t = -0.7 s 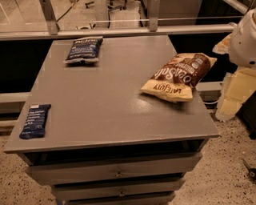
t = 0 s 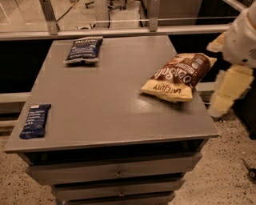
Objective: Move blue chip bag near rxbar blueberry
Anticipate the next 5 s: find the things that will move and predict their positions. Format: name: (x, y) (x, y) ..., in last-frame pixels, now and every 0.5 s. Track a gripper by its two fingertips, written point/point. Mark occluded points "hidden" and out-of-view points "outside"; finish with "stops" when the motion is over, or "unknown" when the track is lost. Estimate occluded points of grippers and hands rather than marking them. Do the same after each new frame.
blue chip bag: (84, 50) (84, 50) (84, 50) (84, 50) (84, 50) (84, 50) (84, 50) (84, 50) (85, 50) (88, 48) (86, 46)
robot gripper with yellow fingers: (214, 115)/(208, 48) (180, 101)/(179, 41) (146, 88)/(150, 34) (121, 77)/(129, 29) (111, 71)/(123, 28) (101, 65)/(115, 29) (88, 62)/(101, 33) (81, 65)/(93, 36) (82, 61)/(90, 41) (87, 53)/(90, 46) (86, 45)/(87, 40)

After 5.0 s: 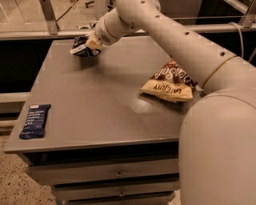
blue chip bag: (86, 46) (67, 44) (58, 45) (52, 48) (51, 56) (52, 66) (52, 76) (47, 79) (44, 84) stops
robot gripper with yellow fingers: (86, 45)/(87, 40) (66, 42)/(68, 37) (57, 43)/(59, 37) (53, 45)/(54, 39) (51, 55)/(53, 49) (51, 69)/(53, 62) (51, 83)/(53, 76) (44, 85)/(47, 74) (38, 92)/(41, 70) (47, 99)/(53, 52) (69, 88)/(72, 33)

